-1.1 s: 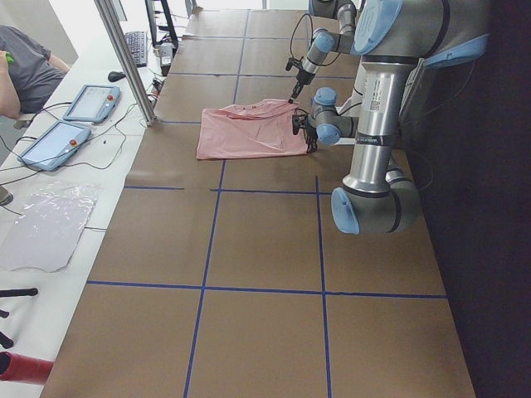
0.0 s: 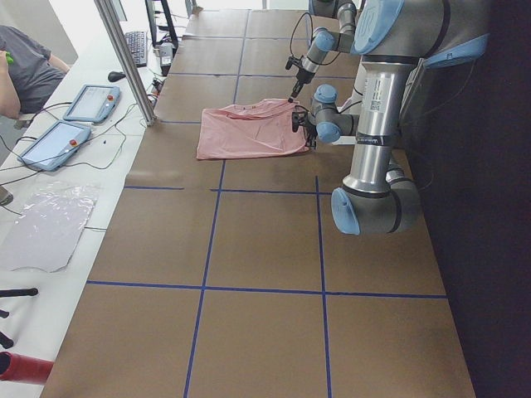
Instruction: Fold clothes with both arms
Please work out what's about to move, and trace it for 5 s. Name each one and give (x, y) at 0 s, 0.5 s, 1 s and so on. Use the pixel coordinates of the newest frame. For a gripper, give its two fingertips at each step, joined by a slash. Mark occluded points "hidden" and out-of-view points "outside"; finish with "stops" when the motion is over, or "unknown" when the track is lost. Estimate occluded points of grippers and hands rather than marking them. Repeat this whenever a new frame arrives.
pink garment: (251, 130) (263, 123) (269, 120) (266, 123) (263, 125) (260, 126) stops
robot's left gripper: (307, 145)/(307, 145) (316, 121)/(316, 121) (316, 103)/(316, 103) (286, 111)/(286, 111) (258, 119)/(258, 119) (212, 144)/(214, 138) (207, 145)/(215, 131) (207, 148)/(219, 134) (188, 188)/(207, 174) (196, 243)/(216, 224) (213, 281)/(227, 255)
robot's right gripper: (290, 102)/(290, 102) (300, 83)/(300, 83) (304, 79)/(304, 78) (288, 85)/(288, 85) (264, 89)/(265, 89) (222, 104)/(225, 97) (212, 94)/(215, 83) (220, 61)/(221, 51) (237, 24)/(234, 16) (253, 17)/(251, 8) (261, 16)/(260, 10)

